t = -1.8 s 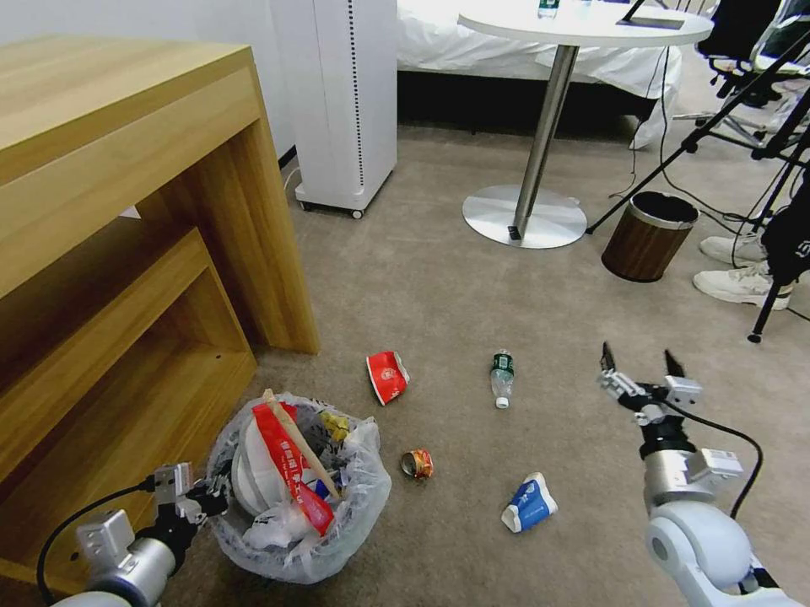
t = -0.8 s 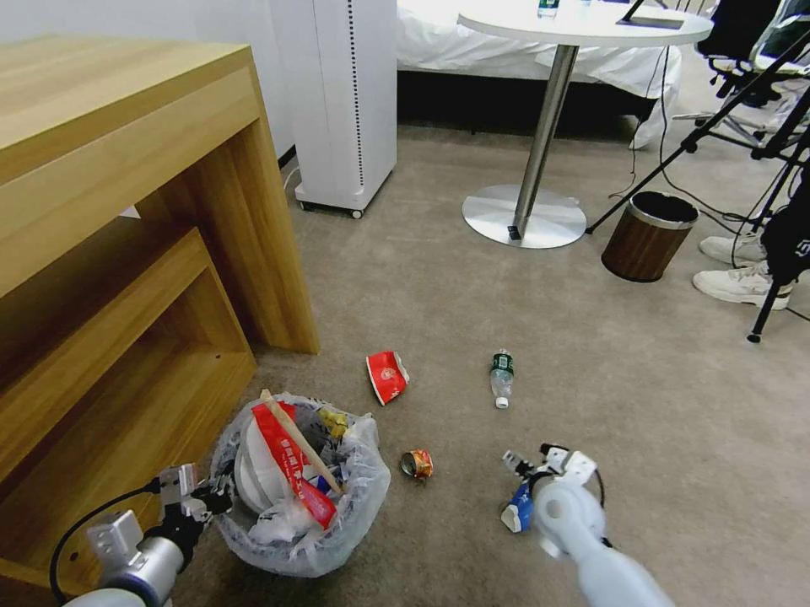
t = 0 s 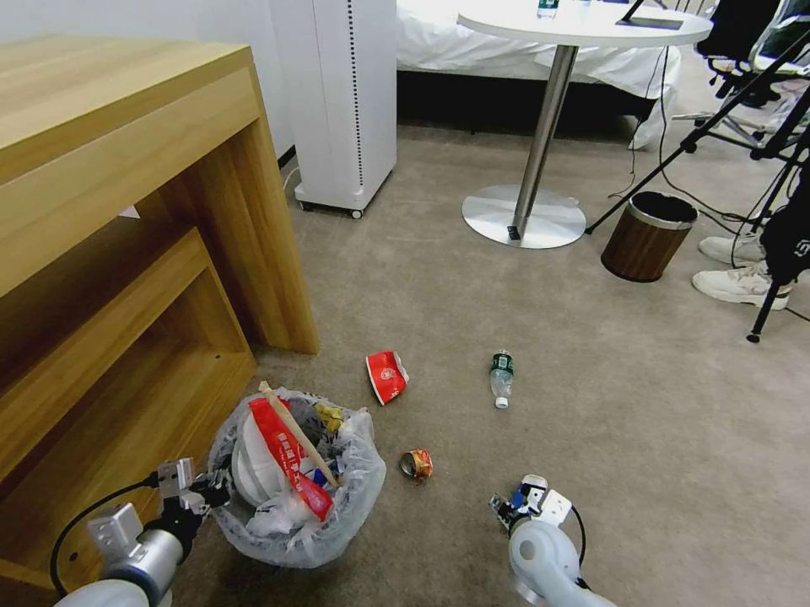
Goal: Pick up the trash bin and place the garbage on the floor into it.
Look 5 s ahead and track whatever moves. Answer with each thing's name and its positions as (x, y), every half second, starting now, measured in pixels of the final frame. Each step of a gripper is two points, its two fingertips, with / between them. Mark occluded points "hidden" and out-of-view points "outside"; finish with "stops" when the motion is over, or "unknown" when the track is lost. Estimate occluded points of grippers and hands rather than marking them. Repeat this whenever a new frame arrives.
trash bin with plastic liner: (296, 479) (297, 479) (296, 479) (297, 482) (304, 479) (312, 471) (307, 468) (303, 465) (303, 464) (303, 471) (300, 477)
blue and white paper cup: (530, 503) (523, 502) (528, 483) (487, 377) (432, 331) (361, 372) (299, 409) (296, 433) (295, 435) (304, 452) (301, 465)
robot's left gripper: (236, 455)/(236, 455) (236, 457)/(236, 457) (236, 456)/(237, 456) (236, 456)/(237, 456) (245, 446)/(245, 446) (252, 446)/(252, 446) (247, 445)/(247, 445) (243, 439)/(243, 439) (244, 440)/(244, 440) (244, 448)/(244, 448) (238, 452)/(239, 452)
robot's right gripper: (530, 523)/(497, 498) (524, 517)/(510, 508) (530, 494)/(527, 492) (498, 365)/(495, 365) (441, 354)/(438, 355) (370, 377)/(367, 380) (309, 418)/(307, 421) (312, 445)/(310, 448) (313, 443)/(308, 449) (313, 421)/(278, 462) (384, 330)/(335, 364)

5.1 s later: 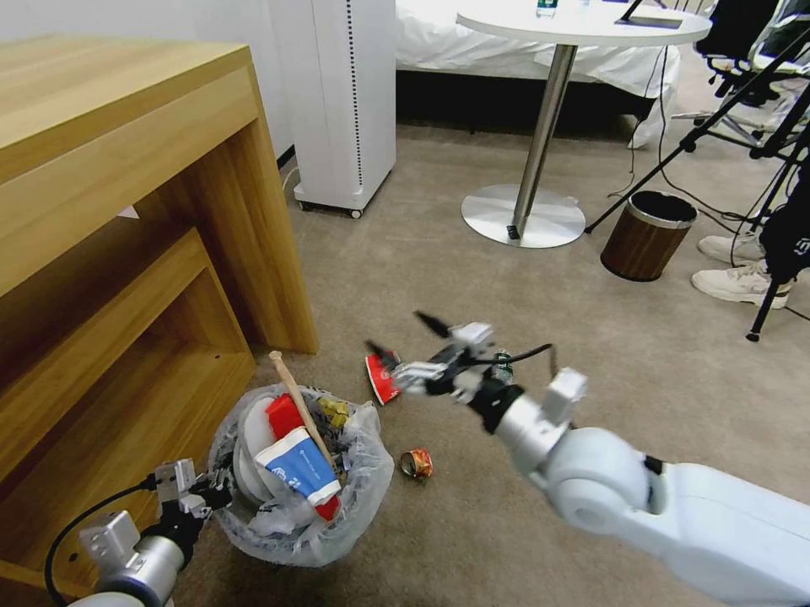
crushed orange can: (416, 464) (416, 464) (416, 464) (416, 464) (416, 464) (416, 464) (416, 464) (420, 462) (427, 440) (383, 392) (325, 410)
robot's right gripper: (413, 316)/(365, 345) (497, 360)/(450, 366) (500, 398)/(454, 403) (493, 430)/(451, 434) (470, 429)/(435, 437) (442, 451)/(414, 465) (430, 453)/(406, 467) (419, 461)/(411, 466) (426, 455)/(421, 457) (376, 388)/(371, 393) (313, 431)/(309, 439)

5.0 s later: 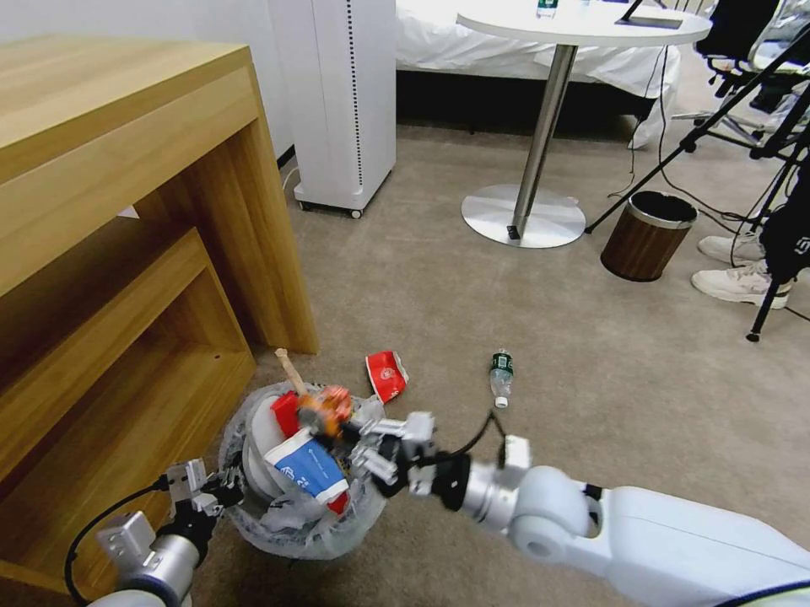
trash bin with plastic liner: (306, 473) (307, 474) (307, 476) (308, 477) (309, 477) (311, 480) (306, 482) (300, 477) (294, 467) stops
blue and white paper cup: (306, 467) (306, 471) (306, 475) (307, 477) (310, 476) (312, 479) (306, 481) (297, 475) (292, 466) stops
crushed orange can: (325, 410) (326, 427) (327, 445) (329, 455) (331, 455) (331, 464) (331, 467) (324, 462) (318, 453) stops
robot's left gripper: (247, 451)/(247, 451) (247, 450)/(248, 450) (248, 454)/(249, 454) (247, 458)/(247, 458) (248, 456)/(248, 456) (250, 460)/(251, 460) (238, 463)/(238, 463) (234, 458)/(234, 458) (230, 442)/(230, 442) stops
robot's right gripper: (313, 431)/(309, 439) (291, 445)/(286, 451) (309, 460)/(302, 463) (312, 450)/(306, 452) (323, 449)/(299, 458) (331, 428)/(281, 462) (365, 303)/(315, 329) (543, 249)/(494, 250) (677, 297)/(611, 290) (702, 323)/(634, 315) (702, 332)/(634, 323)

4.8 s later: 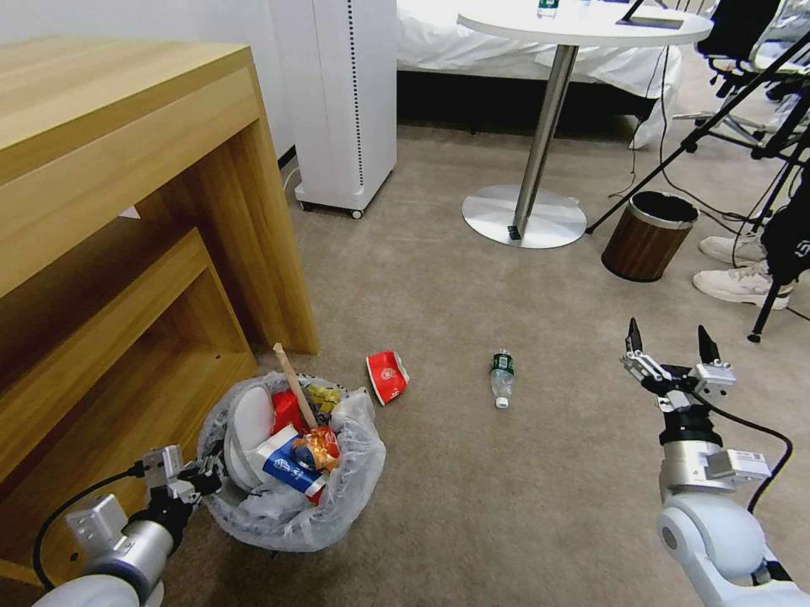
trash bin with plastic liner: (291, 464) (295, 477) (299, 489) (301, 502) (300, 498) (299, 496) (299, 498) (300, 500) (301, 497) (302, 491) (303, 489)
blue and white paper cup: (289, 463) (291, 475) (294, 488) (295, 501) (294, 496) (292, 493) (293, 495) (294, 497) (297, 495) (299, 490) (300, 487)
crushed orange can: (315, 450) (319, 464) (323, 477) (325, 491) (323, 486) (321, 482) (323, 483) (324, 485) (326, 483) (327, 478) (328, 475)
plastic bottle with green label: (502, 378) (505, 391) (508, 403) (511, 417) (516, 438) (516, 438) (516, 438) (516, 438) (516, 438) (516, 438) (505, 413)
crushed red paper bowl: (387, 377) (387, 389) (386, 401) (386, 415) (386, 435) stops
robot's left gripper: (227, 441)/(227, 441) (229, 442)/(229, 442) (237, 454)/(238, 454) (239, 465)/(239, 465) (237, 463)/(237, 463) (235, 461)/(235, 461) (231, 470)/(232, 470) (236, 472)/(236, 472) (237, 467)/(237, 467) stops
robot's right gripper: (704, 331)/(636, 322) (700, 331)/(632, 323) (698, 332)/(630, 325) (688, 335)/(622, 329) (678, 332)/(613, 328) (672, 332)/(607, 328) (649, 341)/(590, 335) (594, 402)/(546, 386) (571, 448)/(525, 432) (544, 451)/(500, 446) (534, 454)/(503, 452)

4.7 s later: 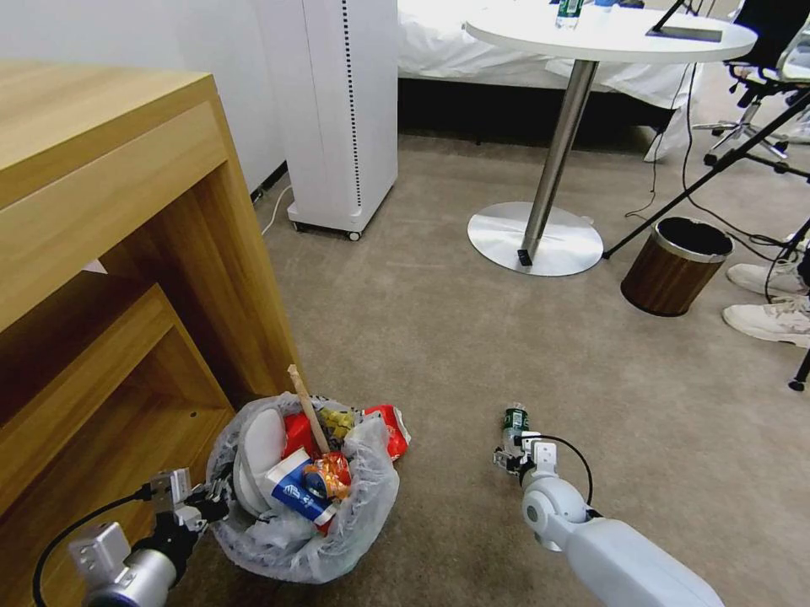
blue and white paper cup: (300, 488) (300, 487) (301, 485) (303, 483) (311, 479) (310, 483) (308, 488) (305, 488) (303, 492) (300, 496) (287, 500)
plastic bottle with green label: (516, 438) (497, 396) (477, 355) (440, 327) (333, 349) (289, 417) (291, 431) (295, 432) (302, 448) (305, 464) (290, 466)
robot's left gripper: (237, 463)/(237, 463) (239, 463)/(239, 463) (238, 462)/(239, 462) (241, 457)/(241, 456) (247, 453)/(247, 453) (244, 452)/(245, 452) (243, 453)/(243, 453) (245, 453)/(245, 453) (244, 456)/(244, 456) (236, 459)/(236, 459) (219, 465)/(219, 465)
robot's right gripper: (540, 451)/(498, 447) (529, 454)/(506, 453) (524, 433)/(512, 432) (440, 336)/(426, 343) (345, 383)/(332, 397) (320, 441)/(308, 457) (320, 453)/(310, 467) (325, 441)/(302, 471) (336, 413)/(291, 468) (384, 314)/(331, 351) (509, 252)/(454, 261)

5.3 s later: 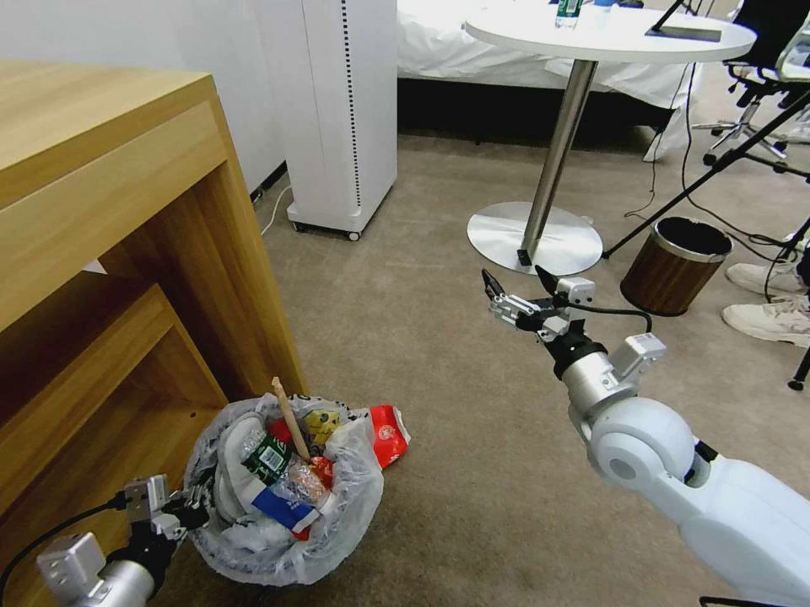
crushed red paper bowl: (386, 435) (386, 435) (386, 435) (386, 435) (386, 435) (386, 435) (388, 432) (399, 426) (437, 401) (450, 325) (345, 345)
robot's left gripper: (215, 468)/(215, 468) (207, 478)/(207, 478) (200, 483)/(200, 483) (206, 481)/(207, 481) (212, 475)/(212, 475) (212, 472)/(212, 472) (213, 471)/(213, 471) (213, 471)/(213, 470) (212, 472)/(212, 472) (214, 474)/(214, 474) (222, 467)/(223, 466)
robot's right gripper: (539, 269)/(486, 272) (566, 291)/(513, 291) (538, 345)/(492, 342) (468, 373)/(425, 377) (437, 407)/(397, 413) (423, 420)/(385, 429) (416, 422)/(396, 427) (409, 425)/(409, 425) (451, 404)/(451, 404) (477, 339)/(477, 339) (365, 329)/(364, 330)

